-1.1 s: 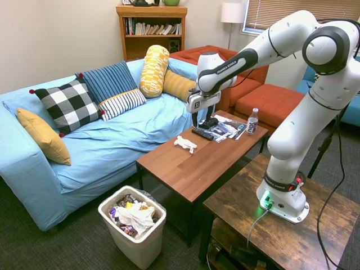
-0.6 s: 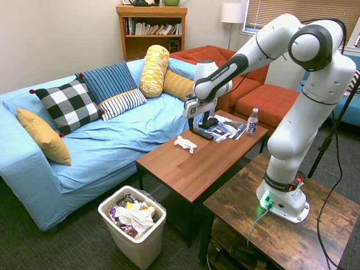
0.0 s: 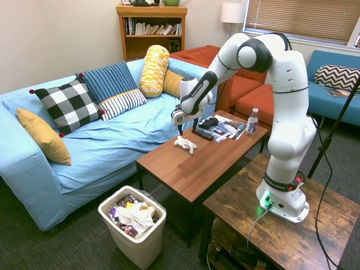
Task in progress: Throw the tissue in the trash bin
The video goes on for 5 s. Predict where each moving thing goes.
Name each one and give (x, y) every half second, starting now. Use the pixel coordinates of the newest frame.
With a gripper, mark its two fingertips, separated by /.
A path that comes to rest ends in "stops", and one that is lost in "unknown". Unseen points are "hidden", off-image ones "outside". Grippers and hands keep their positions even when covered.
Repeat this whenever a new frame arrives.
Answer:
crumpled white tissue: (185, 144) (185, 144) (185, 144) (186, 144) (187, 143) (188, 138) (168, 152) (143, 171) (140, 183) (138, 194) (137, 202)
robot gripper: (182, 136)/(194, 130) (181, 142)/(193, 137) (181, 146)/(192, 141) (183, 147)/(190, 144) (186, 145)/(190, 143) (188, 139)/(190, 138) (168, 153)/(170, 152) (142, 172)/(144, 170) (136, 182)/(138, 180) (132, 192)/(134, 189) (128, 199)/(131, 196)

